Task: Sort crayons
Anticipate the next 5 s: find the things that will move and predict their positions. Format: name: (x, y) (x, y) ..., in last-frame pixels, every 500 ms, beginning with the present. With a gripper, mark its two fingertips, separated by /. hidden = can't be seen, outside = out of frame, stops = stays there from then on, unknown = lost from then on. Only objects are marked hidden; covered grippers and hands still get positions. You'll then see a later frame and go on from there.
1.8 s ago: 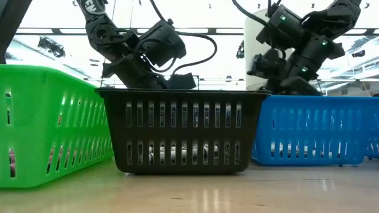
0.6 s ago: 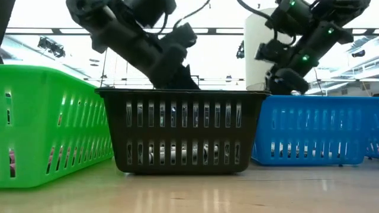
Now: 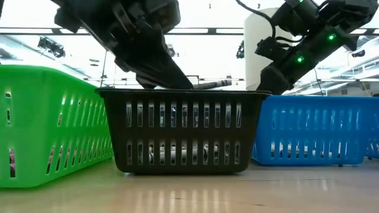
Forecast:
black plastic basket: (182, 131) (182, 131) (182, 131) (182, 131) (186, 131) (190, 130) stops
green plastic basket: (52, 125) (52, 125) (52, 125) (52, 125) (52, 125) (46, 125) (44, 124) stops
robot's left gripper: (189, 91)/(189, 90) (182, 95)/(181, 90) (172, 68)/(170, 61) (137, 108)/(134, 110) (157, 129)/(154, 129) (159, 127)/(154, 124) (161, 138)/(160, 138) (162, 139)/(160, 139) (160, 148)/(158, 149) (158, 151)/(156, 151) (153, 152)/(150, 154)
robot's right gripper: (248, 102)/(251, 101) (247, 100)/(249, 99) (247, 100)/(249, 99) (244, 98)/(246, 97) (245, 99)/(246, 98) (244, 98)/(246, 97) stops

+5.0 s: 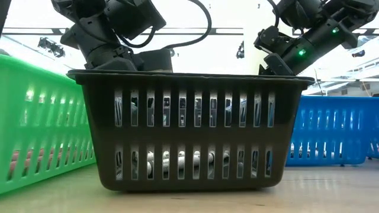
robot's left gripper: (153, 152)/(150, 154) (149, 152)/(146, 155) (143, 152)/(140, 156) (135, 140)/(132, 144) (149, 129)/(147, 132) (182, 117)/(181, 118) (186, 148)/(183, 150) (184, 151)/(182, 153) (181, 153)/(180, 154) (180, 127)/(180, 127) (165, 42)/(164, 41)

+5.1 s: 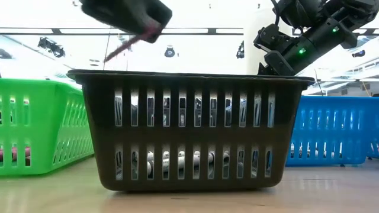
robot's left gripper: (148, 34)/(147, 34) (62, 94)/(57, 93) (68, 105)/(50, 105) (73, 104)/(54, 104) (106, 91)/(94, 89) (123, 101)/(115, 103) (139, 67)/(132, 66) (136, 72)/(131, 71) (131, 72)/(126, 71) (135, 85)/(132, 85) (141, 88)/(140, 88)
robot's right gripper: (242, 95)/(243, 95) (241, 94)/(242, 94) (241, 95)/(242, 95) (241, 94)/(242, 94) (241, 95)/(242, 95) (240, 96)/(242, 95) (221, 107)/(223, 106) (207, 112)/(211, 111) (196, 111)/(200, 110) (200, 116)/(204, 116) (197, 111)/(201, 110)

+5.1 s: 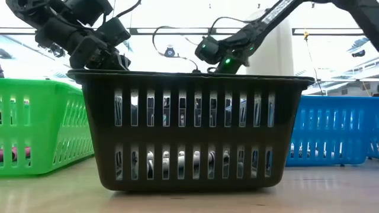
pink crayon: hidden hidden hidden hidden hidden hidden hidden (176, 102) hidden hidden (185, 66)
robot's left gripper: (142, 87)/(140, 87) (142, 86)/(140, 86) (142, 87)/(140, 86) (142, 87)/(140, 86) (142, 86)/(140, 86) (142, 87)/(140, 87) (137, 95)/(134, 95) (137, 96)/(134, 95) (133, 98)/(130, 96) (154, 74)/(153, 69) (176, 61)/(177, 55)
robot's right gripper: (197, 115)/(201, 114) (202, 125)/(205, 125) (206, 130)/(209, 129) (208, 133)/(215, 132) (212, 137)/(214, 137) (211, 138)/(212, 138) (196, 122)/(196, 122) (176, 104)/(177, 104) (181, 100)/(181, 101) (182, 82)/(182, 83) (192, 76)/(192, 77)

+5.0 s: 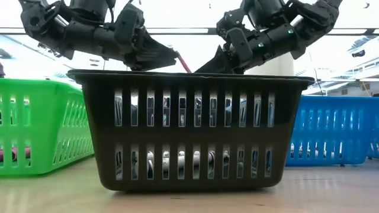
robot's left gripper: (176, 61)/(177, 55) (181, 62)/(183, 56) (182, 60)/(183, 54) (182, 56)/(183, 51) (187, 53)/(187, 52) (173, 93)/(174, 92) (179, 129)/(182, 127) (177, 147)/(179, 147) (170, 145)/(170, 145) (160, 116)/(160, 116) (156, 86)/(156, 86)
robot's right gripper: (192, 76)/(192, 77) (193, 78)/(193, 78) (191, 71)/(191, 72) (190, 68)/(190, 69) (189, 66)/(190, 68) (201, 91)/(201, 91) (202, 94)/(203, 96) stops

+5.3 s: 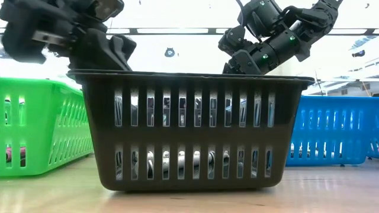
pink crayon: hidden (79, 71) (49, 78) hidden hidden hidden hidden hidden hidden hidden hidden
robot's left gripper: (137, 83)/(136, 83) (104, 80)/(100, 81) (57, 75)/(50, 76) (78, 68)/(57, 70) (152, 64)/(148, 67) (189, 108)/(189, 109) (212, 119)/(219, 118) (214, 131)/(224, 130) (208, 144)/(217, 145) (187, 143)/(190, 146) (192, 142)/(195, 144)
robot's right gripper: (204, 96)/(204, 97) (204, 96)/(204, 97) (203, 96)/(204, 96) (208, 103)/(208, 103) (227, 91)/(228, 90) (240, 98)/(242, 97) (240, 97)/(242, 96) (240, 97)/(242, 97) (240, 97)/(241, 96) (240, 96)/(240, 97) (238, 92)/(237, 93)

